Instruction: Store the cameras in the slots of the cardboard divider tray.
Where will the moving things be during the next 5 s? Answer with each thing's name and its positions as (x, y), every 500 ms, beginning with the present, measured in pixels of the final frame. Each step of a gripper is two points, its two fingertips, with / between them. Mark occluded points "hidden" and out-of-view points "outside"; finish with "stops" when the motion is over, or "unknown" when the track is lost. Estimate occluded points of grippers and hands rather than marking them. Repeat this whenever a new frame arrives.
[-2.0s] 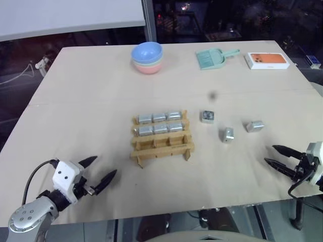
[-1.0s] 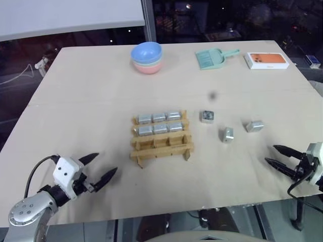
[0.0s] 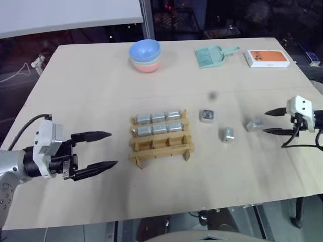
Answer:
small silver camera: (255, 125) (237, 118) (218, 110) (200, 107) hidden hidden (136, 145) (140, 146) stops
left gripper: (112, 134)/(118, 162) (112, 133)/(117, 162) (112, 133)/(116, 163) (110, 133)/(113, 163) (104, 136)/(107, 165) (97, 139)/(101, 167) (98, 136)/(102, 164) (98, 136)/(102, 164) (98, 135)/(102, 164) (100, 135)/(104, 164) (101, 135)/(105, 163)
right gripper: (264, 114)/(262, 130) (242, 109)/(241, 123) (219, 104)/(219, 115) (188, 109)/(187, 119) (161, 125)/(161, 135) (134, 141)/(135, 151) (133, 140)/(134, 150) (137, 140)/(138, 150) (137, 124)/(137, 145) (185, 120)/(183, 138) (224, 120)/(220, 135)

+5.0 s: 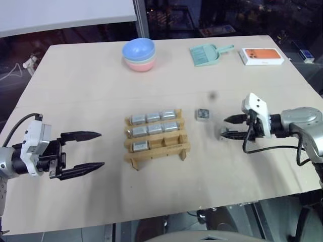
small silver camera: (224, 134) (225, 133) (225, 133) (226, 133) (216, 126) (174, 129) (156, 137) (157, 141) stops
left gripper: (101, 135)/(105, 163) (106, 133)/(108, 161) (109, 130)/(110, 157) (111, 127)/(113, 153) (112, 127)/(113, 155) (113, 132)/(113, 161) (106, 132)/(110, 162) (105, 131)/(107, 162) (104, 130)/(106, 160) (108, 129)/(110, 159) (114, 127)/(114, 157)
right gripper: (224, 120)/(220, 135) (224, 115)/(212, 124) (226, 122)/(216, 128) (229, 128)/(220, 133) (219, 123)/(212, 129) (171, 123)/(173, 136) (153, 131)/(155, 143) (153, 134)/(157, 145) (150, 131)/(155, 151) (204, 96)/(197, 113) (208, 106)/(204, 123)

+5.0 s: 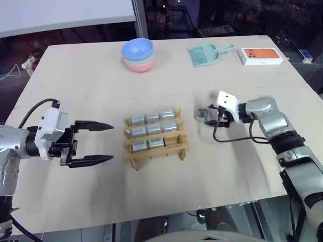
small silver camera: (156, 143) (157, 143) (157, 143) (158, 142) (158, 142) (158, 142) (161, 142) (164, 141) (165, 141) hidden hidden
small silver camera: (202, 114) (197, 115) (178, 98) (158, 103) (162, 104) (161, 106) (162, 111) (172, 121) (180, 130) (181, 130) (183, 132)
left gripper: (114, 127)/(114, 157) (116, 128)/(116, 157) (137, 97)/(149, 109) (162, 99)/(166, 109) (161, 100)/(165, 107) (155, 100)/(160, 102) (157, 105)/(163, 108) (167, 116)/(172, 121) (174, 124)/(180, 132) (176, 126)/(181, 133) (178, 128)/(182, 135)
right gripper: (208, 106)/(204, 123) (202, 109)/(198, 122) (181, 90)/(179, 107) (161, 94)/(164, 113) (165, 94)/(167, 113) (163, 96)/(166, 114) (191, 104)/(190, 134) (236, 131)/(235, 158) (274, 150)/(276, 176) (273, 147)/(276, 176) (271, 146)/(276, 175)

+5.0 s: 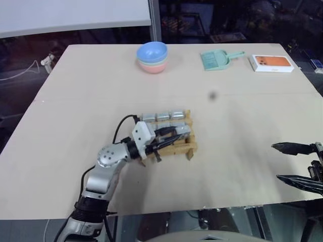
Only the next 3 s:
small silver camera: (183, 132) (184, 131) (185, 138) (184, 137) (181, 139) stops
left gripper: (178, 128)/(182, 135) (178, 127)/(183, 134) (180, 133)/(184, 142) (179, 130)/(183, 142) (175, 125)/(184, 147) (151, 127)/(164, 147) (121, 134)/(136, 149)
right gripper: (271, 146)/(276, 175) (272, 143)/(278, 174) (271, 138)/(275, 169) (272, 137)/(276, 167) (273, 138)/(277, 168) (273, 138)/(276, 167) (270, 139)/(272, 166)

